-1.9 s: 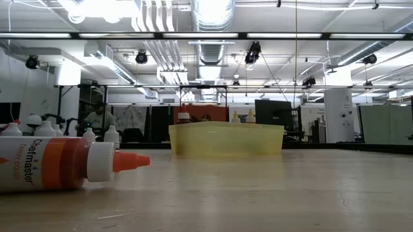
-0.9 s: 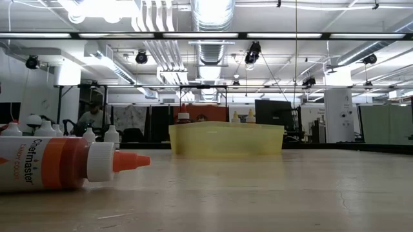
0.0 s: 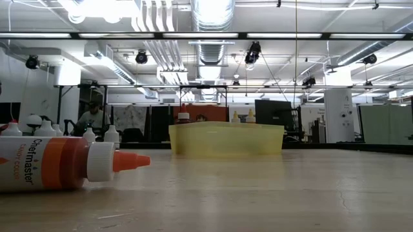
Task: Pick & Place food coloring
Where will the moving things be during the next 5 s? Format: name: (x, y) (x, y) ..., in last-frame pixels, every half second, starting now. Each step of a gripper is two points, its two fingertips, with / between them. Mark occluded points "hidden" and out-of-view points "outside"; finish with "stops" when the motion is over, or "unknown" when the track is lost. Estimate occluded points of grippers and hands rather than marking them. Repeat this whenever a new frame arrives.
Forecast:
green-capped food coloring bottle: hidden hidden hidden hidden hidden hidden hidden hidden (221, 2) (213, 25) (212, 54)
robot's left gripper: outside outside outside outside outside outside outside outside outside (209, 19)/(210, 13) (211, 47)/(212, 42)

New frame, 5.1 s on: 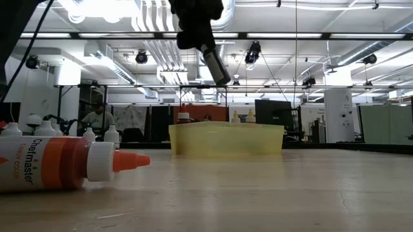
green-capped food coloring bottle: (212, 59) (206, 90) (197, 116) (195, 126) stops
robot's left gripper: (210, 54)/(212, 49) (206, 82)/(207, 80) (198, 104)/(200, 103) (196, 115)/(197, 115) (195, 119)/(197, 119) (199, 113)/(202, 112) (208, 73)/(213, 68) (207, 28)/(211, 15) outside outside outside

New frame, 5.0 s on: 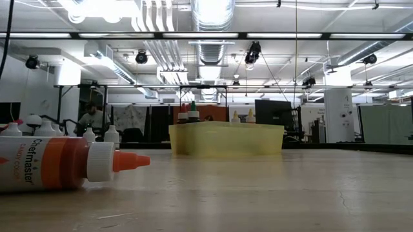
robot's left gripper: outside outside outside (47, 37)/outside (59, 42)/outside (49, 75)/(20, 29) (33, 119)/outside (5, 119)/outside (5, 121)/outside outside (1, 130)/outside

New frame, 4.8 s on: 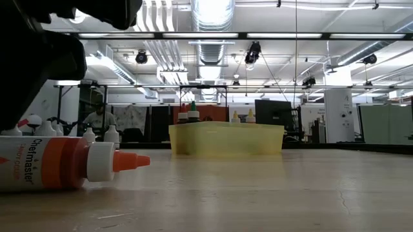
orange Chefmaster candy color bottle: (46, 164) (51, 163) (50, 164) (53, 163) (50, 163) (46, 162) (63, 91) hidden hidden hidden hidden
robot's left gripper: outside (10, 137)/outside (25, 114)/outside (27, 153)/outside (22, 176)/outside outside (4, 123)/outside outside outside outside outside

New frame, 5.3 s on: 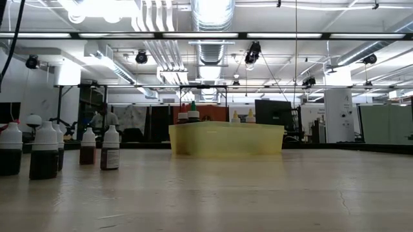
orange Chefmaster candy color bottle: hidden hidden hidden hidden hidden hidden hidden hidden (220, 30) (216, 65) (219, 97)
robot's right gripper: outside outside outside outside outside outside outside outside (222, 7)/(225, 12) (214, 55)/(217, 58) (216, 87)/(218, 89)

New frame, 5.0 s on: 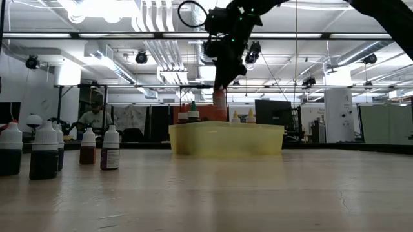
orange Chefmaster candy color bottle: (219, 97) (212, 120) (213, 127) (214, 130) stops
robot's right gripper: (216, 87)/(218, 89) (210, 105)/(213, 105) (207, 111)/(209, 112) (208, 121)/(211, 122) (210, 121)/(213, 121) (209, 122)/(215, 122) (210, 100)/(215, 101) (206, 46)/(209, 52) (229, 24)/(230, 28) (248, 3)/(248, 3) (244, 11)/(244, 11)

